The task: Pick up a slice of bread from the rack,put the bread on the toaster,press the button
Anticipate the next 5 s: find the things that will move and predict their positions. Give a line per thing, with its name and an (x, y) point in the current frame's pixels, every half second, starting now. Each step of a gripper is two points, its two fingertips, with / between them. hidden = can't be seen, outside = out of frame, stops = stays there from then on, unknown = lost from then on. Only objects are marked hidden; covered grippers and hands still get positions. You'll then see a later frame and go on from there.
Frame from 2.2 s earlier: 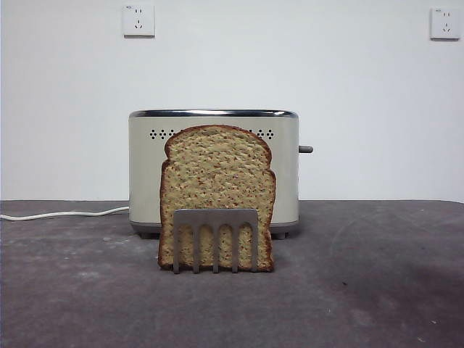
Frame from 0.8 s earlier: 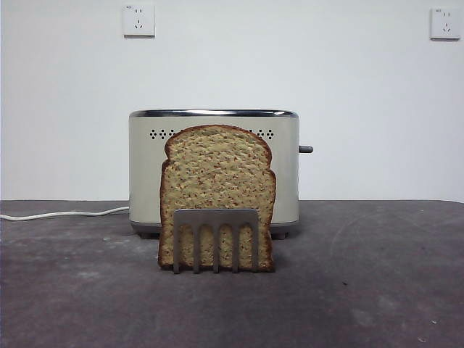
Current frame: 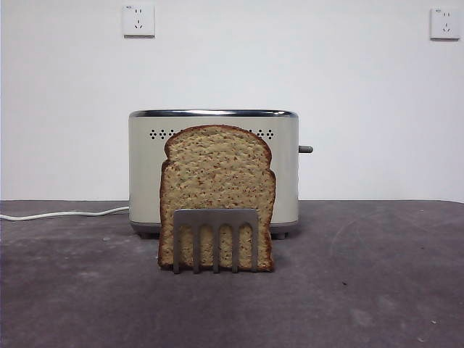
slice of bread: (217, 199) (217, 199) (217, 199) (217, 199) (217, 199) (230, 132) (229, 52) (208, 26) (207, 57) (206, 78) (207, 111)
left gripper: outside outside outside (219, 132)/(220, 123) (219, 147)/(219, 142) (228, 78)/(228, 75) (236, 20)/(235, 17) outside (203, 18)/(203, 16) (202, 43)/(202, 41) (212, 67)/(210, 64)

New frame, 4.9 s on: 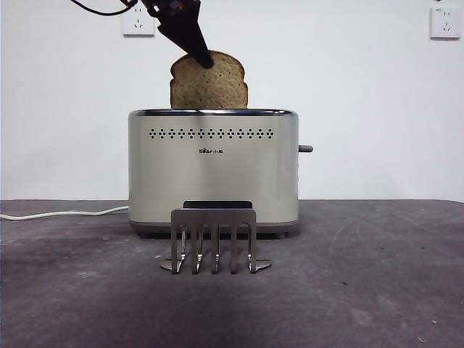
slice of bread: (209, 102) (204, 129) (204, 129) (204, 129) (204, 138) (204, 156) (204, 157) (204, 145) (204, 128) stops
gray toaster lever: (306, 149) (307, 151) (307, 151) (307, 151) (306, 160) (306, 179) (306, 182) (306, 169) (306, 150) stops
right gripper: outside (375, 27)/(377, 29) (328, 76)/(330, 78) (308, 122)/(310, 124) (302, 150)/(304, 151) (301, 172)/(303, 172) (301, 174)/(303, 175) (304, 157)/(306, 158) (309, 130)/(311, 132) outside outside

